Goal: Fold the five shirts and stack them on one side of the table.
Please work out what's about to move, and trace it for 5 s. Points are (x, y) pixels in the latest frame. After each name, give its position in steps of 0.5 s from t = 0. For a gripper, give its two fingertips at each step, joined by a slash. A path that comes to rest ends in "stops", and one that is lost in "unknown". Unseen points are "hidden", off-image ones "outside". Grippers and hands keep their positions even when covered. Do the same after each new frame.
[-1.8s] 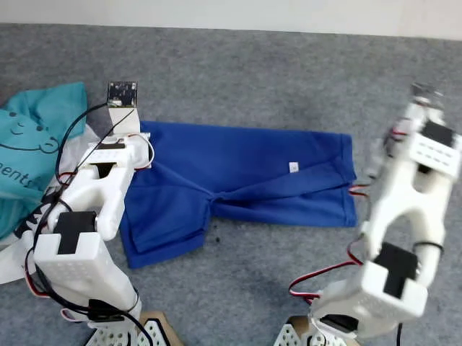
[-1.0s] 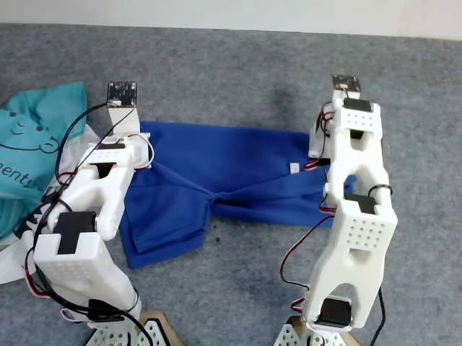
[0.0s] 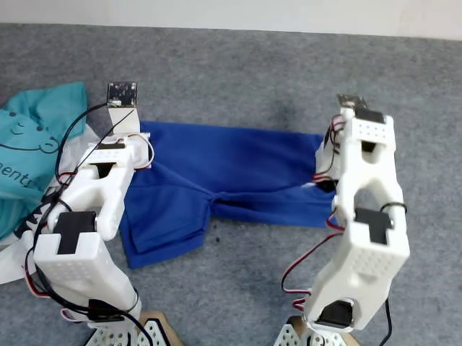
blue shirt: (226, 183) (226, 183) (226, 183) (226, 183) (226, 183) (226, 183) (226, 182) (227, 181) (227, 180) (229, 177) (232, 173)
left gripper: (133, 155)/(138, 155) (133, 155)/(138, 155) (132, 155)/(137, 155) (118, 184)/(123, 184) (118, 216)/(125, 216) (124, 230)/(130, 231) (125, 231)/(131, 231) (126, 232)/(132, 232) (129, 228)/(134, 228) (132, 205)/(137, 206) (136, 177)/(150, 175)
right gripper: (337, 188)/(331, 187) (334, 216)/(328, 216) (341, 214)/(336, 214) (341, 215)/(336, 215) (341, 215)/(335, 215) (341, 216)/(335, 216) (341, 217)/(335, 217) (341, 218)/(335, 218) stops

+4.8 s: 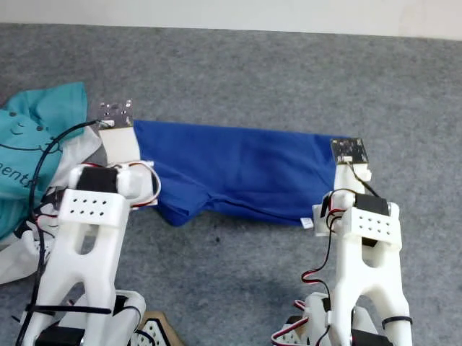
left gripper: (136, 184)/(141, 183) (137, 168)/(164, 164) (138, 151)/(188, 145) (134, 176)/(192, 163) (129, 215)/(185, 196) (133, 200)/(174, 189) (137, 193)/(152, 189) (146, 164)/(151, 162) (155, 156)/(179, 147) (151, 159)/(169, 153) (147, 157)/(152, 155)
right gripper: (339, 221)/(334, 221) (338, 221)/(333, 221) (337, 222)/(332, 222) (337, 223)/(331, 223) (337, 223)/(331, 223) (337, 223)/(331, 223) (337, 223)/(331, 223) (335, 225)/(328, 225) (314, 220)/(305, 222) (262, 211)/(252, 215) (222, 204)/(210, 212)

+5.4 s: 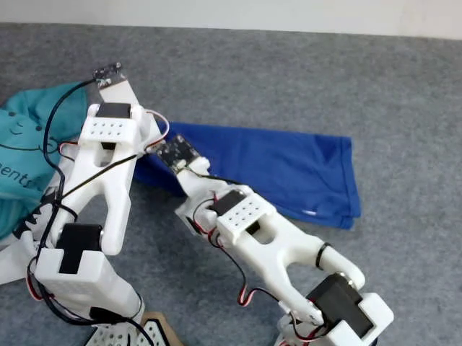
left gripper: (146, 156)/(152, 154) (144, 156)/(150, 154) (137, 154)/(143, 151) (134, 153)/(140, 150) (145, 161)/(151, 159) (143, 153)/(183, 129) (129, 157)/(185, 118) (126, 166)/(179, 126) stops
right gripper: (203, 201)/(190, 210) (201, 191)/(192, 197) (201, 190)/(194, 195) (199, 188)/(192, 193) (205, 166)/(198, 169) (209, 161)/(203, 164) (216, 156)/(209, 159) (215, 175)/(205, 179) (204, 169)/(197, 173) stops

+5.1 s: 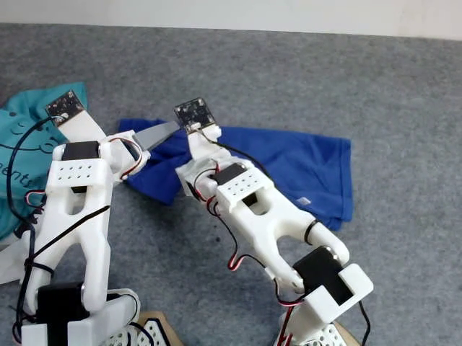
left gripper: (126, 167)/(180, 125) (126, 169)/(181, 128) (116, 195)/(183, 174) (100, 196)/(142, 167) (116, 198)/(165, 190) (131, 209)/(177, 214) (136, 199)/(179, 209) (140, 191)/(181, 204) (149, 192)/(181, 205) (151, 192)/(175, 200) (152, 192)/(159, 194)
right gripper: (203, 166)/(196, 169) (202, 175)/(193, 180) (215, 185)/(206, 190) (232, 183)/(222, 187) stops

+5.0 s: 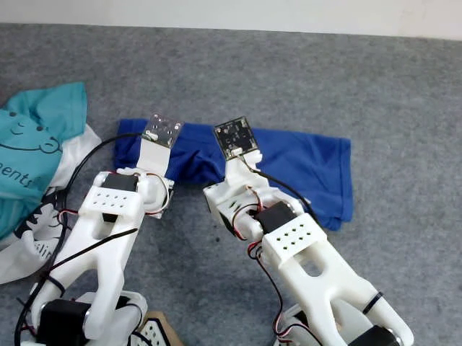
left gripper: (152, 192)/(159, 194) (149, 160)/(154, 161) (140, 144)/(163, 146) (132, 131)/(170, 132) (125, 133)/(163, 129) (117, 131)/(154, 126) (128, 152)/(150, 150) (144, 162)/(155, 162) (156, 153)/(166, 153) (164, 137)/(171, 138) (167, 123)/(173, 124)

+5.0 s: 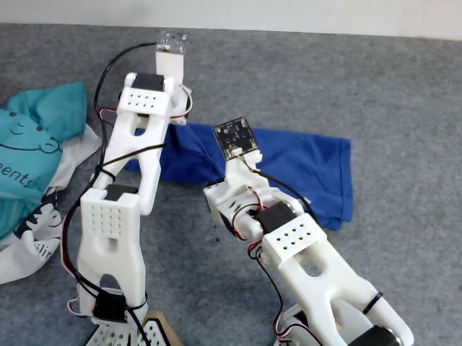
left gripper: (167, 123)/(173, 124) (165, 109)/(171, 110) (167, 124)/(173, 125) (169, 140)/(176, 141) (172, 149)/(179, 150) (180, 131)/(187, 132) (181, 124)/(188, 125) (157, 153)/(164, 153) (147, 164)/(154, 165) (142, 156)/(148, 156) (144, 149)/(150, 149)
right gripper: (232, 183)/(222, 187) (232, 183)/(222, 187) (232, 183)/(222, 187) (232, 183)/(222, 187) (232, 183)/(222, 187) (232, 183)/(222, 187) (232, 183)/(222, 187) (232, 183)/(222, 187) (234, 182)/(225, 186) (251, 175)/(242, 177) (295, 159)/(286, 157)

